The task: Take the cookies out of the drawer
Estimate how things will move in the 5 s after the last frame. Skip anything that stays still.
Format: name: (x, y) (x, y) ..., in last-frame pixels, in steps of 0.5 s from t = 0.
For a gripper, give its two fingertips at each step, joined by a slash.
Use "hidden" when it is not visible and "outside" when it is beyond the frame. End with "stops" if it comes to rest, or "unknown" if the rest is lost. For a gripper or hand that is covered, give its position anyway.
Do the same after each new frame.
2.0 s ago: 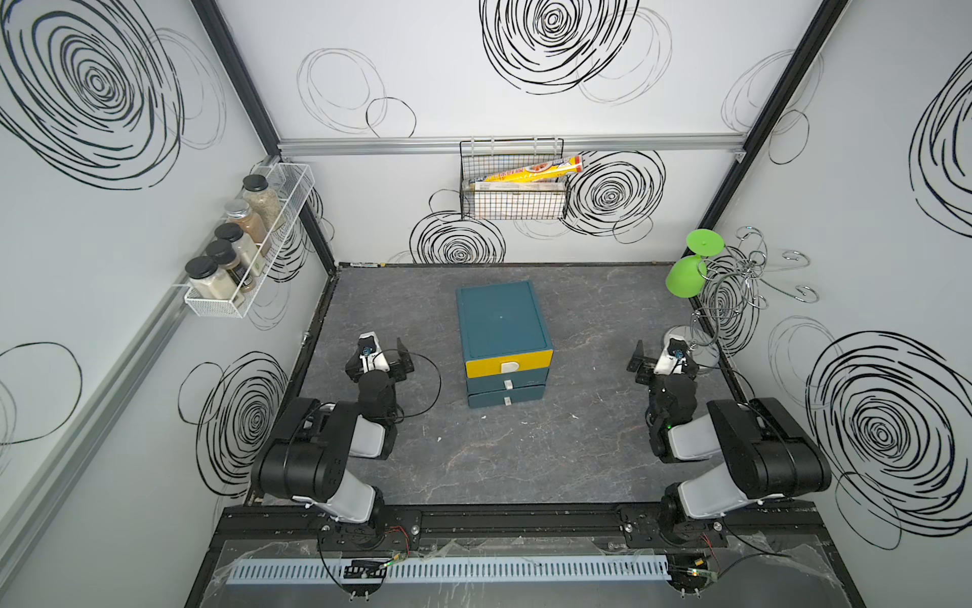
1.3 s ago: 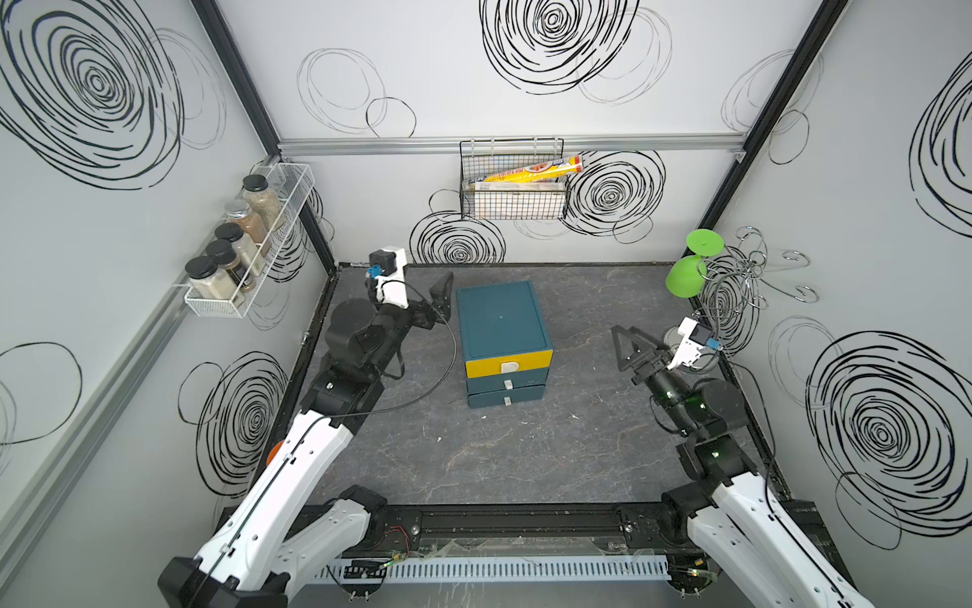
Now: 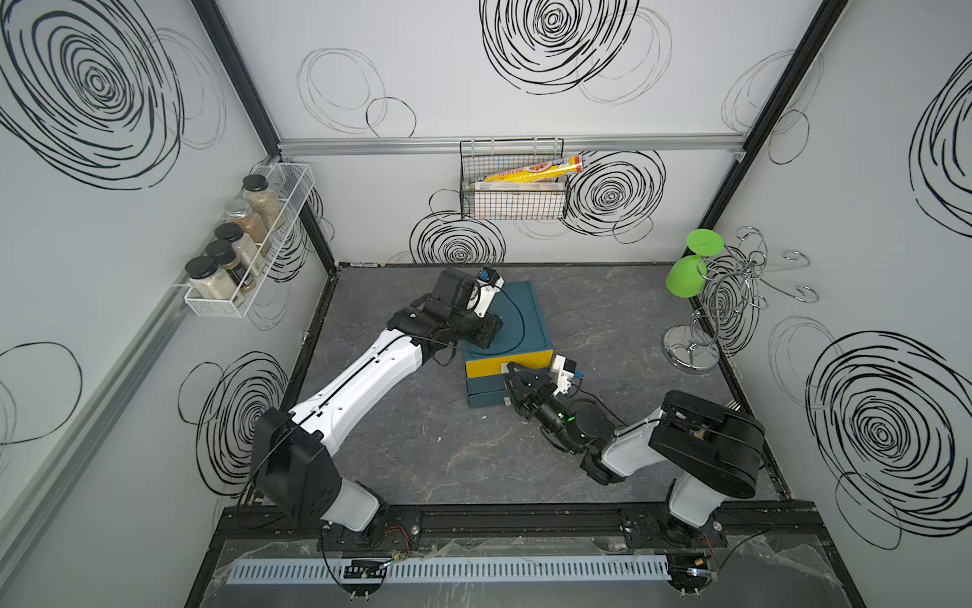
robot's right gripper: (509, 365)/(505, 377) (508, 361)/(504, 371) (508, 361)/(505, 369) (504, 352)/(503, 365) (504, 353)/(503, 364) (503, 350)/(502, 359) (502, 360)/(502, 369) (506, 381)/(506, 390) (506, 388)/(505, 397) (507, 396)/(506, 405) (506, 399)/(505, 408)

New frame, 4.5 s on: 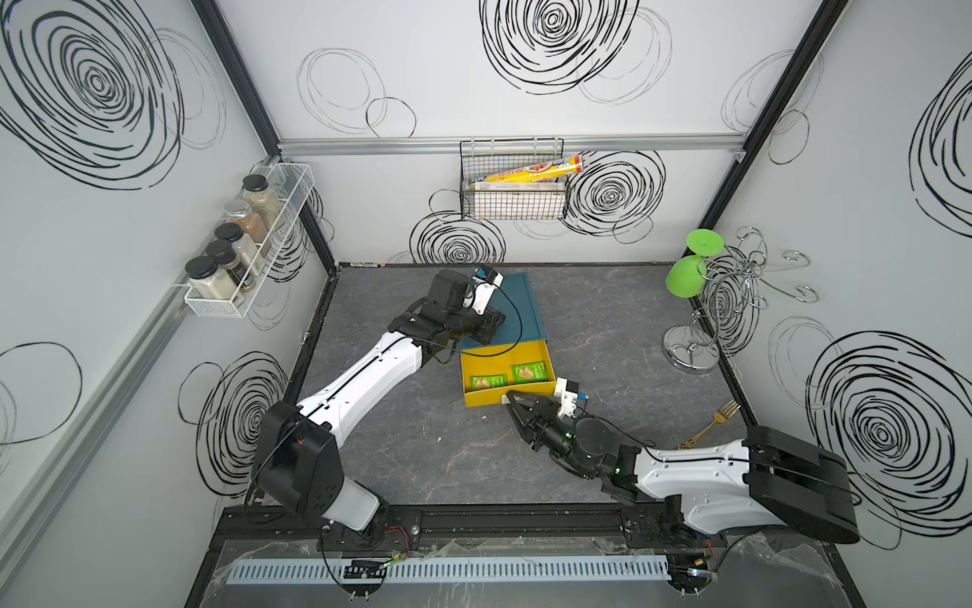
robot's right gripper: (507, 396)/(506, 405) (506, 399)/(505, 408) (505, 404)/(504, 413) (501, 410)/(501, 428) (511, 430)/(521, 451) (505, 364)/(546, 345) (517, 361)/(541, 327) (525, 360)/(551, 321) (566, 355)/(600, 316) (522, 368)/(544, 328) (517, 379)/(535, 343)

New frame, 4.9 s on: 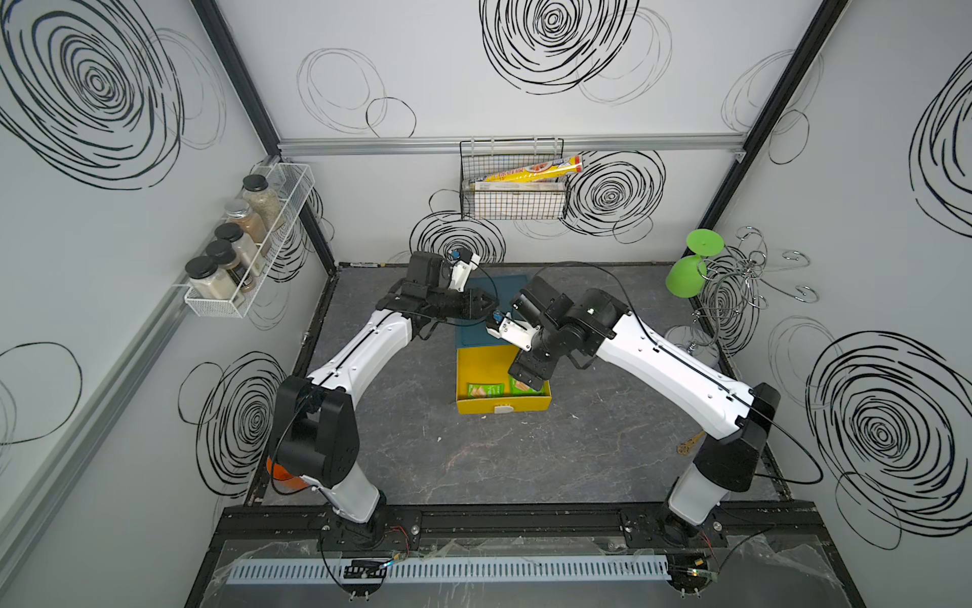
green cookie packet: (525, 385) (525, 385) hidden (523, 392) (522, 390) (520, 384) (517, 376) (510, 361) (560, 340) (583, 344) (579, 365)
robot's right gripper: (517, 377)/(535, 341) (519, 391)/(533, 358) (510, 397)/(522, 365) (505, 400)/(516, 368) (507, 403)/(514, 380) (505, 383)/(508, 372) (508, 375)/(511, 367) (503, 363)/(505, 357) (556, 337)/(560, 332) (589, 330)/(592, 328) (576, 363)/(579, 363)

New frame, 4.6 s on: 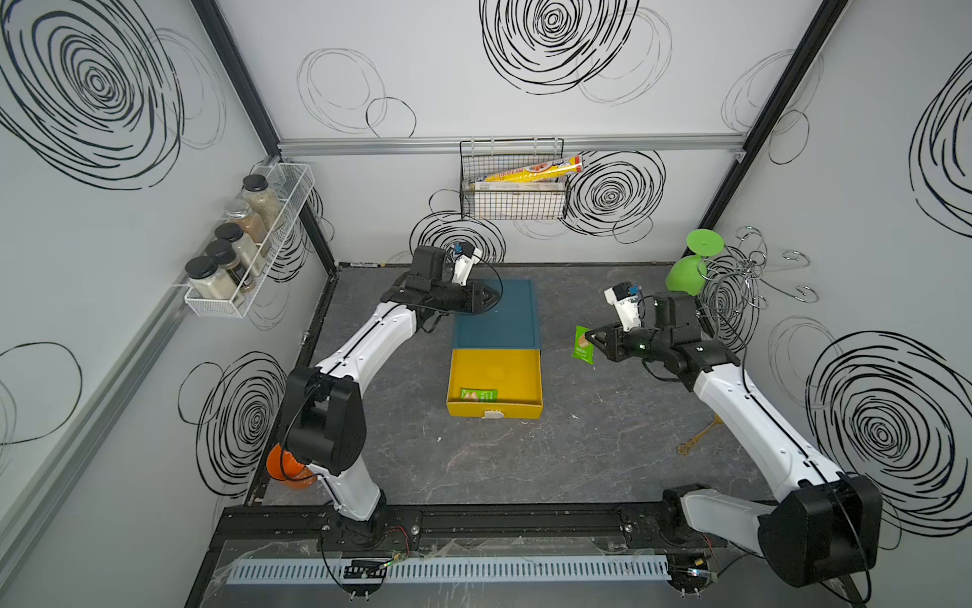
green cookie packet: (585, 345) (578, 368) (572, 391) (569, 400) stops
robot's right gripper: (586, 335)/(590, 334) (576, 365)/(579, 365) (575, 375)/(579, 377) (591, 322)/(607, 322) (503, 360)/(516, 339) (484, 378)/(493, 354) (482, 396)/(488, 370) (477, 401)/(483, 375) (477, 389)/(481, 376) (478, 377)/(480, 371) (476, 379)/(482, 360)

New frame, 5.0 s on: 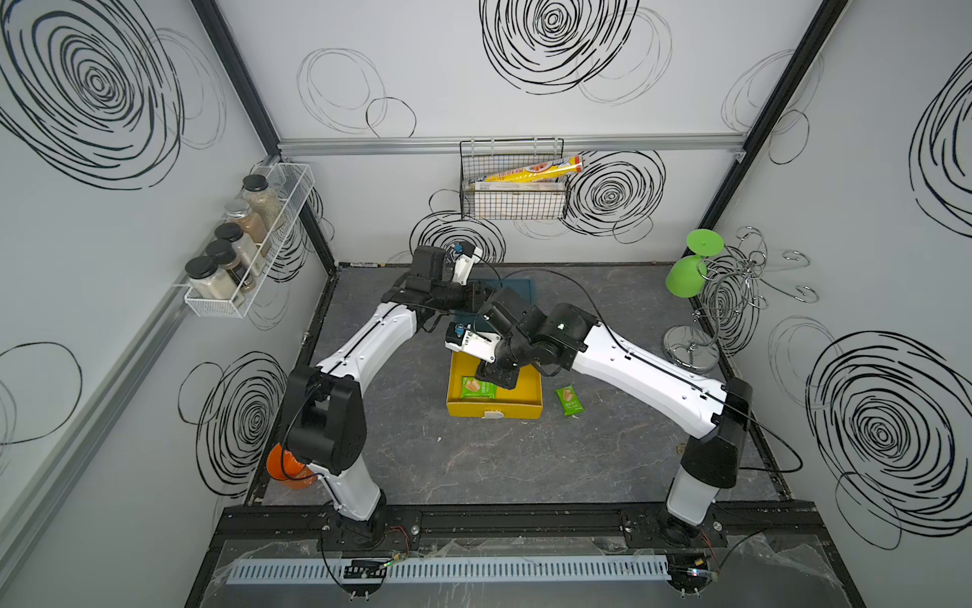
green cookie packet: (478, 388) (476, 388) (473, 389) (472, 388) (472, 379) (495, 360) (568, 335) (580, 359) stops
robot's right gripper: (476, 379)/(482, 360) (476, 393)/(483, 363) (474, 401)/(478, 371) (472, 395)/(473, 378) (468, 385)/(469, 371) (485, 378)/(487, 362) (566, 324)/(576, 317) (571, 352)/(589, 351) (577, 346)/(580, 345) (525, 432)/(525, 432) (512, 424)/(513, 423)

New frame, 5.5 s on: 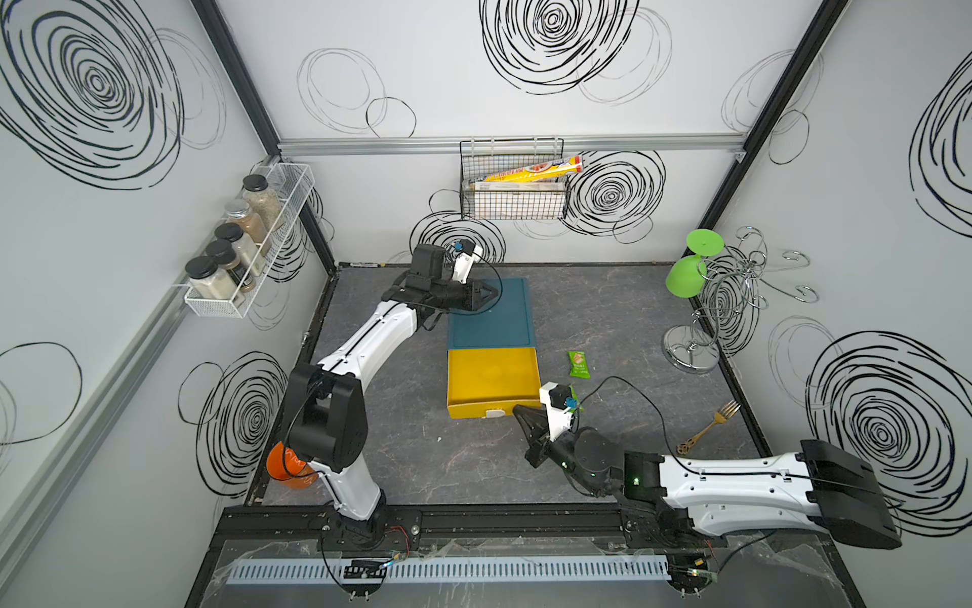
yellow drawer: (495, 382) (493, 373) (492, 360) (492, 352) stops
robot's left gripper: (498, 294)/(499, 295) (498, 294)/(499, 294) (498, 294)/(499, 294) (502, 295)/(503, 295) (507, 296)/(508, 296) (505, 295)/(519, 296) (478, 264)/(500, 264) (480, 387)/(493, 388) (481, 399)/(493, 396) (482, 401)/(494, 394) (493, 384)/(503, 377)
robot's right gripper: (515, 409)/(515, 408) (508, 397)/(509, 396) (504, 376)/(505, 376) (500, 362)/(501, 362) (500, 360)/(501, 360) (503, 371)/(506, 368) (520, 349)/(531, 341) (500, 306)/(505, 304) (492, 312)/(495, 310) stops

